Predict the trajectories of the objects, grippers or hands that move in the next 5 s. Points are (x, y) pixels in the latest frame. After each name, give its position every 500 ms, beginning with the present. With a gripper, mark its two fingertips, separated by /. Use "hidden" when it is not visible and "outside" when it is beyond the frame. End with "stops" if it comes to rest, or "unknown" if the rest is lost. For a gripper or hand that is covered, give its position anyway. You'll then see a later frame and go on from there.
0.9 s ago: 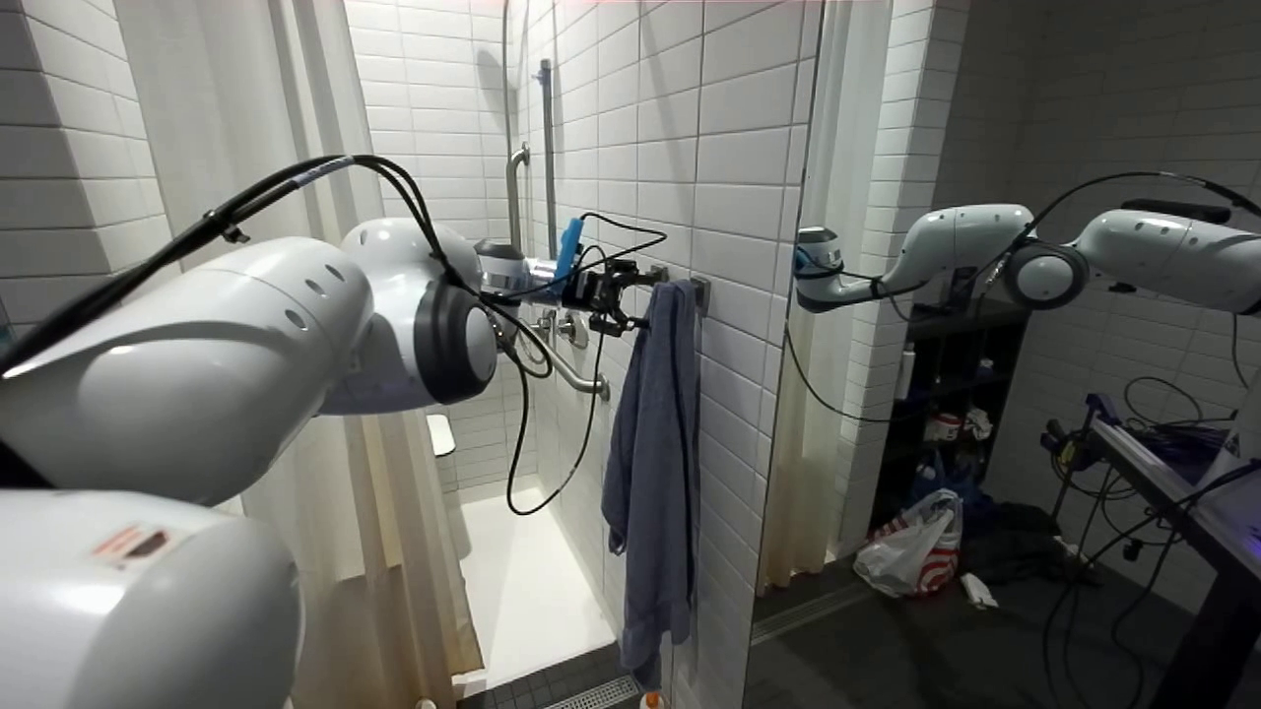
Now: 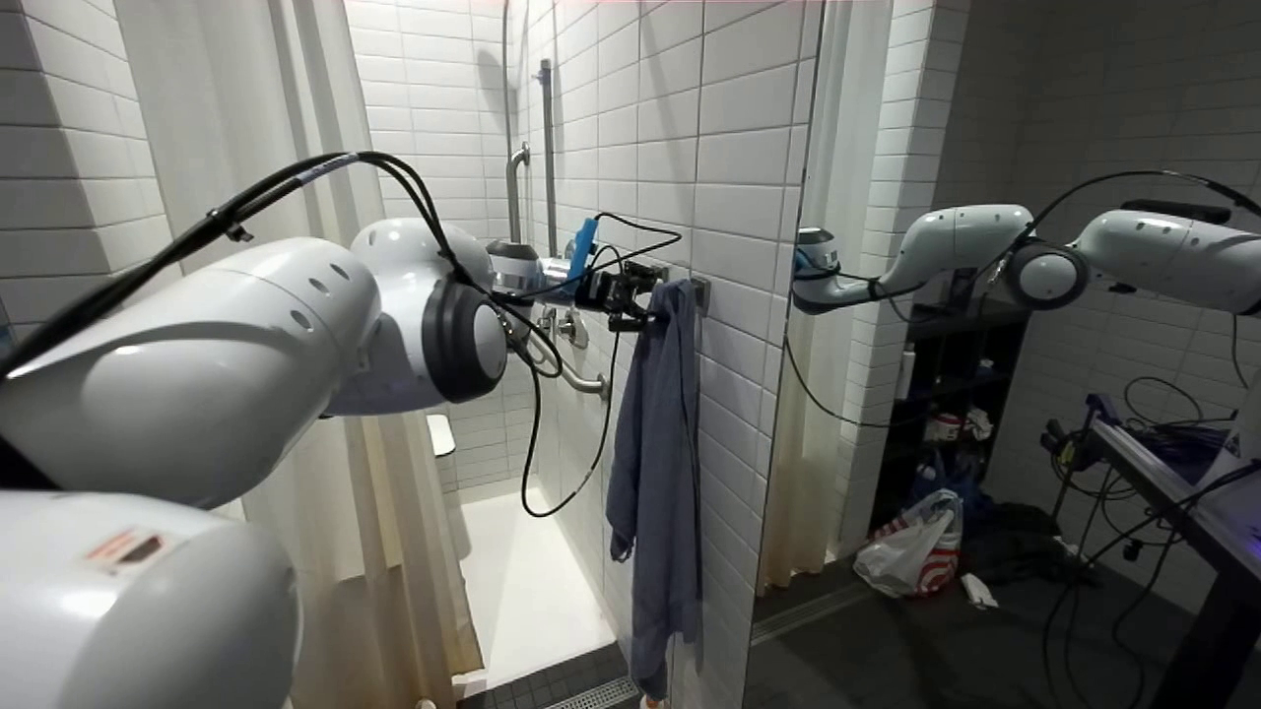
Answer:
blue towel: (656, 484) (657, 483) (654, 478) (640, 472) (627, 469) (623, 472) (565, 457) (491, 506) (503, 656) (517, 703) (518, 703)
gripper: (680, 286)/(674, 313) (675, 291)/(673, 302) (672, 294)/(671, 301) (644, 290)/(644, 294) (609, 298)/(609, 301) (615, 302)/(615, 304) (536, 273)/(537, 275) (485, 272)/(486, 275) stops

